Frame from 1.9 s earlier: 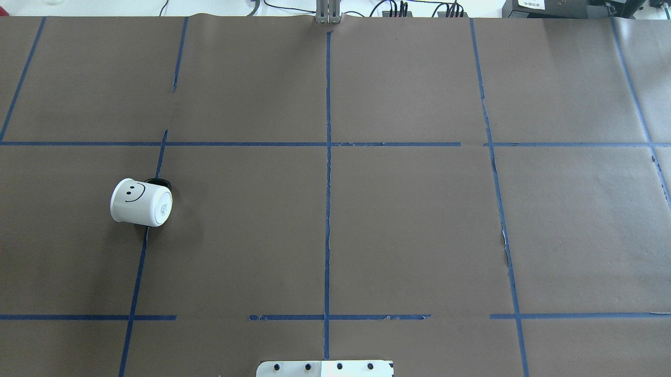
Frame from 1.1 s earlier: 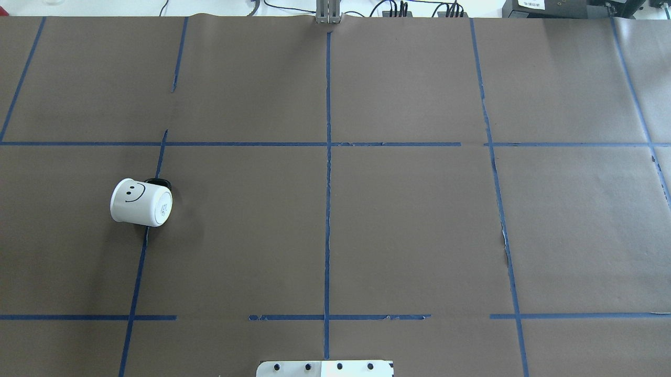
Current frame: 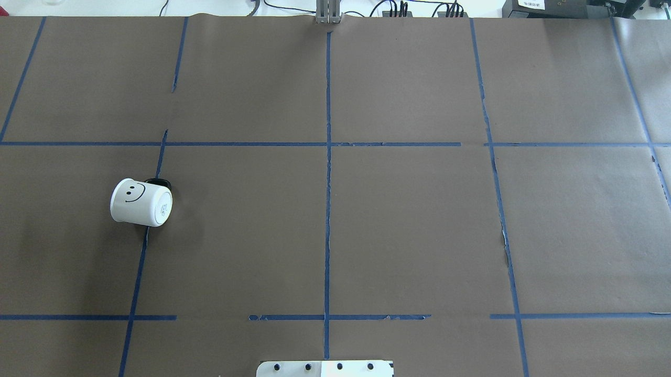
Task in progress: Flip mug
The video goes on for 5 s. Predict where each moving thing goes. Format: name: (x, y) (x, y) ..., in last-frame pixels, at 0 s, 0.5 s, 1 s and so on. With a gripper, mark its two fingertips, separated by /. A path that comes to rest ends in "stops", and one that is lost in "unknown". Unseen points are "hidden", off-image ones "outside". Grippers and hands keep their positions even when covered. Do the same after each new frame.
white smiley mug: (142, 202) (142, 202) (142, 202) (142, 202) (142, 202) (145, 208) (150, 208) (161, 182) (207, 172) (255, 173) (296, 196)
robot's left gripper: outside outside/(15, 176) (44, 188)/(62, 183) (89, 181)/(99, 179) (121, 196)/(127, 197) (140, 212)/(143, 211) (149, 211)/(149, 210) (160, 181)/(161, 180) (189, 168)/(190, 166) (272, 163)/(275, 162) (319, 197)/(322, 196)

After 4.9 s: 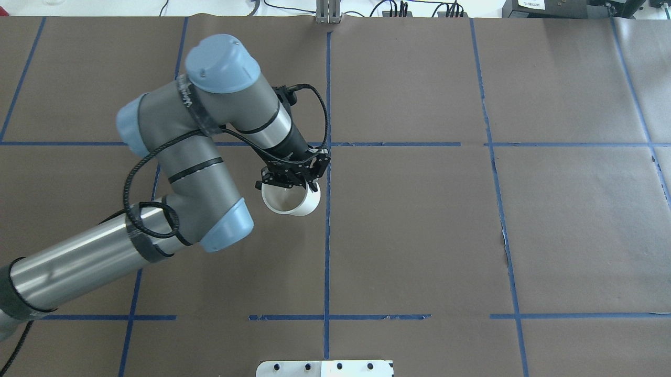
white smiley mug: (291, 193) (313, 207) (322, 213) stops
robot's left gripper: (310, 190)/(313, 189) (336, 214)/(339, 213) (336, 218)/(347, 216) (290, 177)/(334, 170) (130, 106)/(175, 112) outside outside outside stops

